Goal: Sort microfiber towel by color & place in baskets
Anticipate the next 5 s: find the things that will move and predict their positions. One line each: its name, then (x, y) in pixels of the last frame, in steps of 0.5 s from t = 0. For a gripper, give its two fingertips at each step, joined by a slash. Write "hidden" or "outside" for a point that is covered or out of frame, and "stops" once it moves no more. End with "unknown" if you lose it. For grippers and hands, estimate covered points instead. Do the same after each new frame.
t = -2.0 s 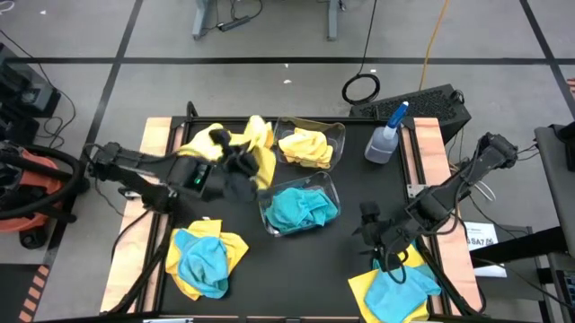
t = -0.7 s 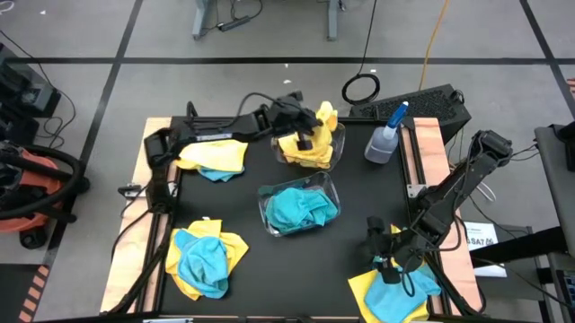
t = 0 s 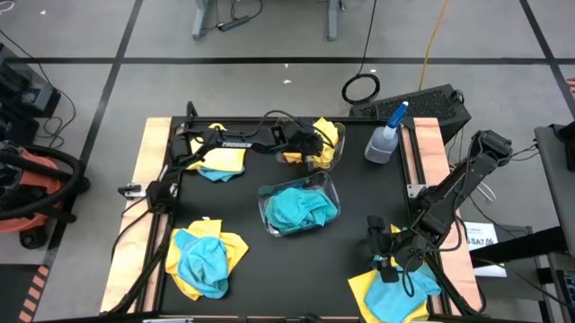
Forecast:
teal towel: (401, 257) (401, 257) (401, 257) (401, 257) (401, 257) (401, 257) (401, 257) (400, 257) (399, 259) (397, 257) (390, 254)
robot's left gripper: (321, 145)/(321, 146) (318, 142)/(318, 150) (320, 139)/(319, 152) (321, 157)/(319, 171) (333, 206)/(327, 220) (334, 236)/(325, 250) (331, 252)/(322, 266) (331, 262)/(322, 275) stops
robot's right gripper: (359, 264)/(355, 247) (359, 264)/(355, 247) (361, 266)/(357, 249) (374, 280)/(367, 263) (397, 290)/(391, 274) (404, 286)/(400, 270) (400, 274)/(398, 257) (398, 279)/(396, 263) (394, 291)/(392, 275) (394, 285)/(393, 282) (395, 269)/(395, 268)

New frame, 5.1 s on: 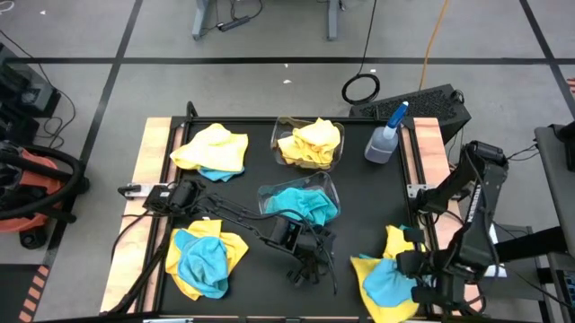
light blue towel: (394, 283) (389, 275) (385, 271) (382, 267) (382, 267) (379, 257) (367, 241) (349, 233) (328, 227) (307, 222) (295, 206)
bright yellow towel: (388, 277) (385, 272) (383, 269) stops
teal towel: (388, 253) (385, 248) (382, 245) stops
robot's left gripper: (329, 261)/(320, 274) (323, 260)/(314, 273) (322, 260)/(314, 273) (322, 259)/(313, 272) (322, 257)/(314, 270) (322, 257)/(313, 270) (311, 246)/(304, 259) (281, 223)/(277, 238) (272, 220)/(268, 235) (265, 217)/(261, 232) (261, 213)/(260, 228)
robot's right gripper: (396, 267)/(395, 266) (397, 259)/(397, 253) (392, 259)/(393, 250) (388, 271)/(388, 249) (387, 261)/(387, 259) (389, 254)/(389, 254) (380, 235)/(380, 235) (359, 219)/(359, 219) (333, 210)/(333, 210) (310, 207)/(310, 207) (297, 198)/(297, 198)

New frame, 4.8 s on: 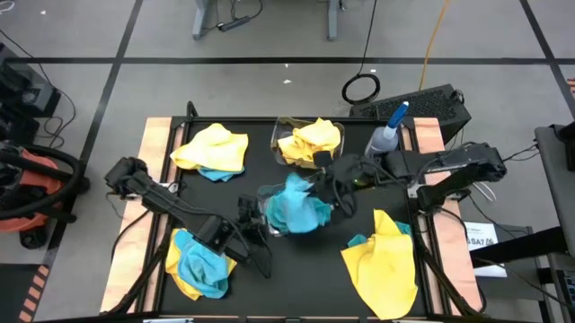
light blue towel: (298, 204) (287, 212) (283, 210) (286, 211) (289, 213) stops
crumpled teal towel: (300, 209) (300, 209) (301, 209) (305, 212) (309, 215) stops
robot's left gripper: (263, 214)/(261, 229) (258, 213)/(257, 227) (258, 213)/(257, 228) (258, 213)/(256, 228) (257, 214)/(256, 229) (251, 215)/(250, 230) (246, 231)/(244, 247) (243, 235)/(243, 251) (247, 239)/(246, 255) (249, 241)/(248, 256) (218, 255)/(217, 271)
robot's right gripper: (303, 194)/(303, 194) (285, 198)/(285, 198) (282, 199)/(282, 199) (283, 206)/(283, 206) (288, 210)/(286, 202) (298, 210)/(292, 197) (326, 235)/(318, 221) (350, 264)/(340, 251) (356, 274)/(347, 260) (357, 276)/(349, 262) (350, 272)/(343, 259)

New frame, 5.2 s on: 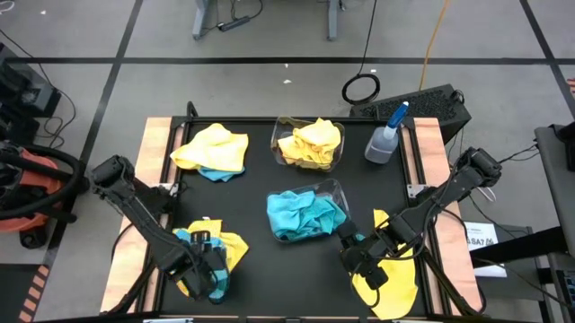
crumpled blue towel: (202, 263) (202, 263) (204, 264) (209, 266) (227, 254) (259, 230) (282, 216) (296, 210) (306, 206) (312, 206) (313, 205)
robot's left gripper: (211, 260)/(210, 276) (206, 266)/(206, 282) (201, 256)/(203, 271) (206, 268)/(206, 269) (220, 254)/(220, 255) (249, 230)/(249, 231) (274, 207)/(274, 207) (303, 202)/(303, 203) (315, 206)/(315, 207) (315, 210)/(315, 211) (317, 207)/(316, 214)
robot's right gripper: (348, 269)/(341, 256) (347, 269)/(340, 256) (346, 270)/(339, 257) (345, 270)/(338, 257) (346, 269)/(339, 256) (350, 259)/(345, 245) (354, 260)/(350, 246) (355, 260)/(352, 246) (348, 242)/(348, 229) (345, 228)/(347, 215) (362, 256)/(361, 242)

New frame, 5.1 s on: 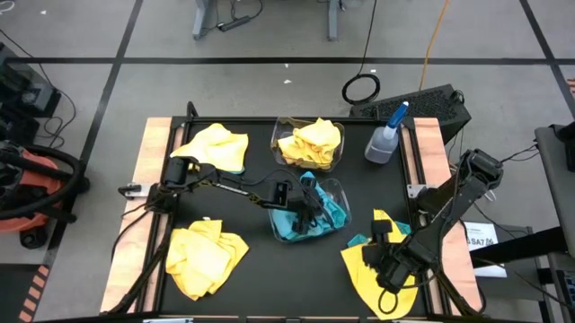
bright yellow towel: (381, 266) (382, 266) (381, 266) (381, 266) (379, 261) (378, 254) (382, 256) (393, 267) (385, 268) (374, 267) (374, 267)
teal towel: (380, 242) (378, 244) (378, 244) (378, 244) (376, 240) (373, 237) (375, 245) (384, 255) (379, 254) stops
robot's left gripper: (318, 206)/(316, 215) (322, 206)/(319, 219) (318, 209)/(314, 221) (324, 201)/(320, 220) (322, 214)/(314, 236) (327, 232)/(316, 253) stops
robot's right gripper: (369, 258)/(368, 244) (387, 254)/(388, 241) (386, 249)/(387, 236) (385, 247)/(386, 243) (386, 242)/(386, 242) (383, 233)/(383, 233) (394, 244)/(394, 244) (403, 257)/(403, 257) (395, 261)/(393, 255) (382, 279)/(378, 268) (384, 284)/(381, 274)

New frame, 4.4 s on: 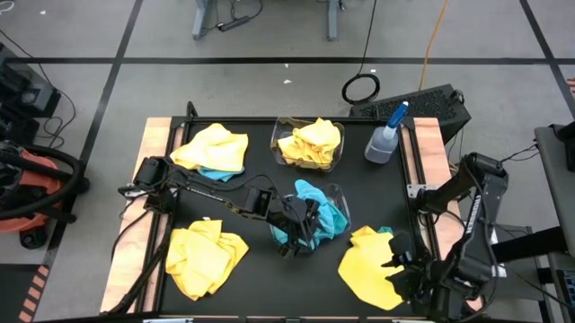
bright yellow towel: (374, 267) (374, 267) (374, 267) (374, 268) (374, 268) (384, 274) (383, 271) (378, 266) stops
teal towel: (376, 254) (376, 254) (376, 254) (377, 255) hidden (392, 300) (387, 297) stops
robot's right gripper: (386, 276)/(382, 265) (384, 281)/(381, 271) (385, 275)/(384, 267) (385, 271)/(385, 271) (391, 262)/(391, 262) (401, 274)/(401, 274) (391, 260)/(392, 244) (370, 277)/(368, 264) (368, 279)/(366, 269) (370, 279)/(367, 266) (371, 274)/(370, 272)

